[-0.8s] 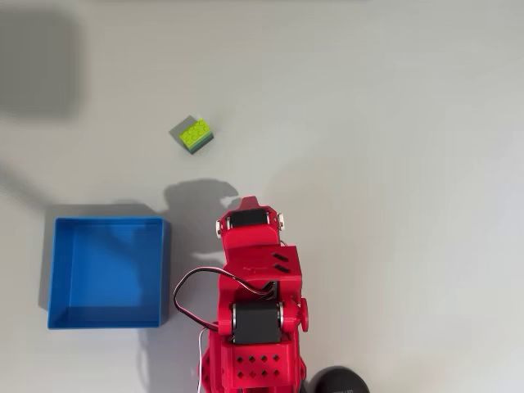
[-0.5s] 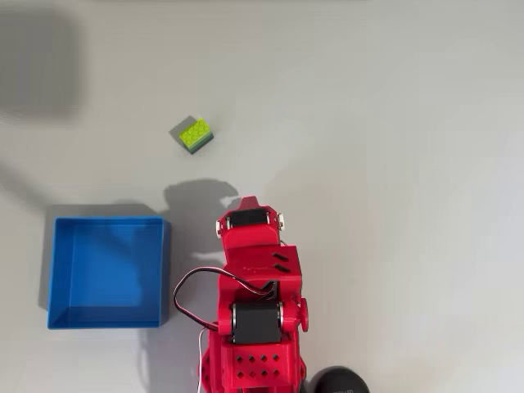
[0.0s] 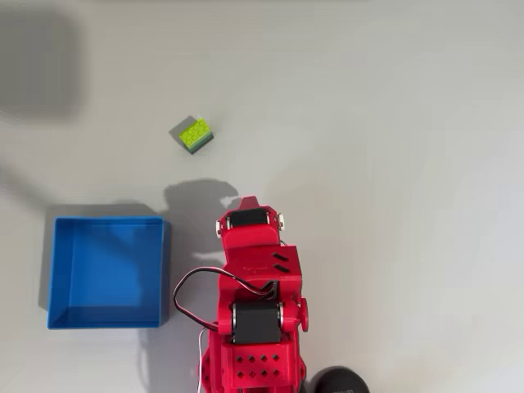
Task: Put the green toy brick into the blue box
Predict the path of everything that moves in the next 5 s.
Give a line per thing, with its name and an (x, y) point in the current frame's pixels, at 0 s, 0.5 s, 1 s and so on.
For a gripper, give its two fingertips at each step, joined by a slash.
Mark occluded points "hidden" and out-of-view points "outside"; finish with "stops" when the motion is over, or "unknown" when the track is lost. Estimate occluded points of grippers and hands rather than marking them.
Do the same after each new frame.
red robot gripper: (249, 197)/(250, 205) (249, 197)/(250, 205) (246, 196)/(247, 203) (227, 181)/(229, 193) (208, 145)/(214, 169) (198, 129)/(206, 156) (194, 126)/(202, 151) (192, 124)/(199, 146) (179, 121)/(186, 139) (161, 117)/(169, 135) (140, 152)/(150, 168)

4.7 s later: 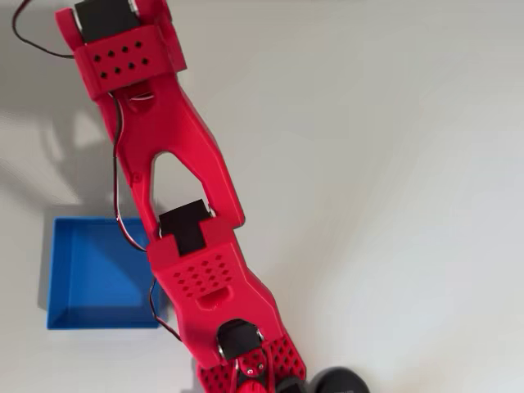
red robot gripper: (155, 116)/(163, 134) (130, 176)/(141, 191) (105, 236)/(120, 247) (103, 275)/(119, 284) (96, 286)/(119, 297) (111, 261)/(133, 276) (152, 233)/(167, 249) (200, 219)/(207, 230) (229, 208)/(231, 217) (229, 205)/(231, 213) (229, 203)/(232, 211)

